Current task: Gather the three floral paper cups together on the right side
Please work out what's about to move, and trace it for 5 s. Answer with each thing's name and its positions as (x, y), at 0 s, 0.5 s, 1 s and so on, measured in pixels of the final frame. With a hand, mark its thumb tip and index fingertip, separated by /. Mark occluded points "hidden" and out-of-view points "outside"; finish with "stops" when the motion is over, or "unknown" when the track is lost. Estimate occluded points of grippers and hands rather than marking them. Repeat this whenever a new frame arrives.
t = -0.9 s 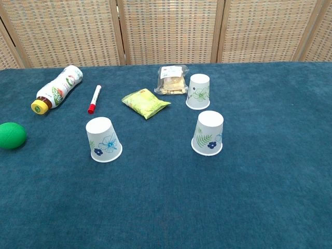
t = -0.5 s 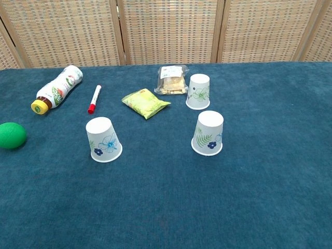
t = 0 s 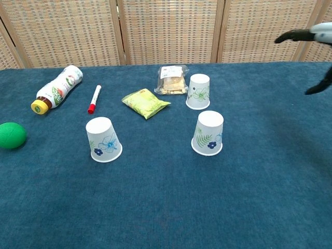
white floral paper cup: (198, 92) (198, 92) (197, 92) (194, 80) (236, 85) (263, 108) (255, 124) (248, 128) stops
right robot hand: (306, 93)/(275, 42) (231, 90)/(211, 51) (205, 94)/(197, 71) (192, 84)/(189, 67) (236, 91)/(227, 75) (265, 115)/(252, 99) (256, 131)/(242, 114) (256, 131)/(225, 97) (302, 106)/(262, 53) outside outside
left robot hand: outside outside outside outside outside outside outside outside outside (0, 117)/(23, 67) (68, 138)/(98, 96)

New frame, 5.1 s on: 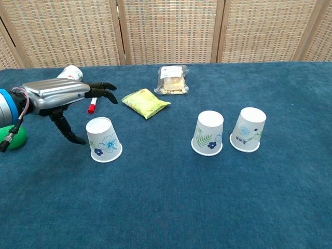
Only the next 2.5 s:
white floral paper cup: (103, 140) (103, 136) (156, 99) (225, 88) (233, 99) (238, 101)
left robot hand: (86, 143)/(117, 103) (93, 141)/(107, 118) (146, 104)/(160, 77) (217, 92)/(232, 64) (226, 99)/(244, 68) (228, 85)/(266, 29)

